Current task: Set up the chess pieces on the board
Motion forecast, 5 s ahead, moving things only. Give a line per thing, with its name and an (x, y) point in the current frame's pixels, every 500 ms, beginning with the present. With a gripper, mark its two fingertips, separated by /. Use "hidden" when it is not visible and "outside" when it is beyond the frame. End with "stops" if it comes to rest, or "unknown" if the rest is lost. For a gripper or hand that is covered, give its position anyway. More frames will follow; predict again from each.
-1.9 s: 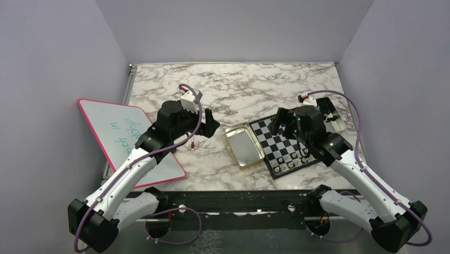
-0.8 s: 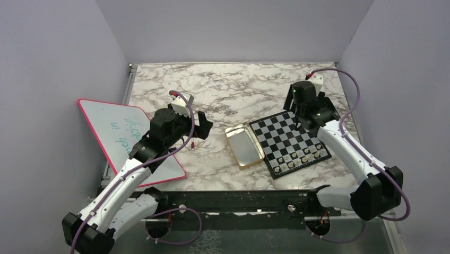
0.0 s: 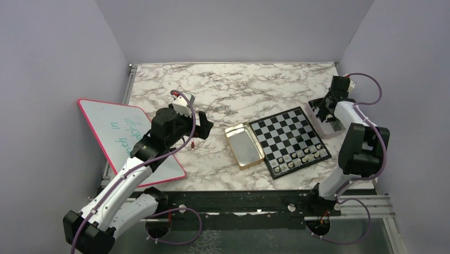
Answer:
robot's right gripper: (323, 107)/(327, 109) (322, 106)/(325, 108) (321, 106)/(325, 108) (321, 107)/(323, 109) (321, 107)/(323, 109) (322, 108)/(323, 109) (329, 96)/(330, 96) (311, 96)/(312, 96) (321, 99)/(325, 101) (318, 107)/(323, 109) (317, 109)/(322, 112)

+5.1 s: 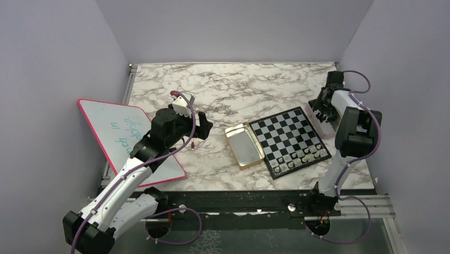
black chess piece: (319, 109) (319, 109) (319, 109) (319, 109) (320, 108) (318, 106) (305, 105) (299, 107) (298, 110) stops
robot's right gripper: (317, 109)/(322, 112) (317, 109)/(321, 112) (317, 110)/(321, 112) (317, 111)/(321, 113) (320, 112)/(322, 113) (323, 104)/(325, 104) (305, 100)/(307, 100) (300, 106)/(302, 106) stops

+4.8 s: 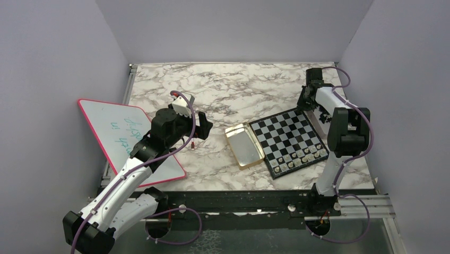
robot's right gripper: (300, 109)/(301, 110) (299, 109)/(301, 110) (297, 109)/(301, 111) (297, 109)/(300, 111) (297, 107)/(301, 109) (307, 97)/(313, 99) (322, 98)/(327, 101) (322, 110)/(328, 113) (323, 116)/(327, 117) (328, 112)/(331, 114) (329, 112)/(333, 114)

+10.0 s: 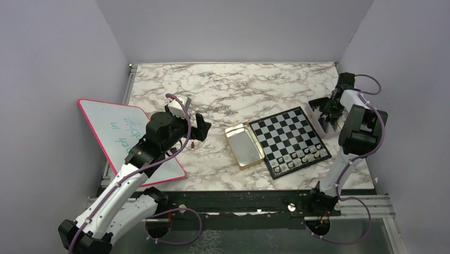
black chess pawn: (328, 118) (328, 118) (328, 118) (320, 116) (312, 115) (304, 115) stops
robot's right gripper: (327, 114)/(331, 116) (328, 115)/(331, 116) (329, 115)/(330, 116) (331, 106)/(332, 107) (310, 102)/(311, 102) (304, 112)/(305, 112) (303, 116)/(304, 116) stops

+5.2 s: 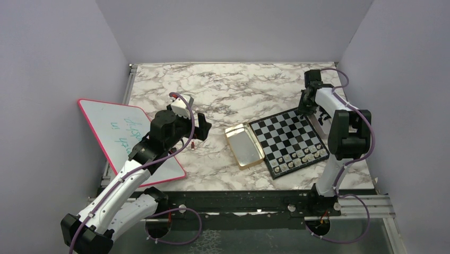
robot's right gripper: (301, 114)/(304, 115) (301, 113)/(304, 114) (300, 112)/(305, 113) (300, 110)/(305, 111) (299, 112)/(304, 113) (299, 113)/(304, 114) (301, 108)/(306, 109) (324, 102)/(328, 104) (314, 96)/(316, 98) (298, 99)/(300, 100) (299, 103)/(301, 104)

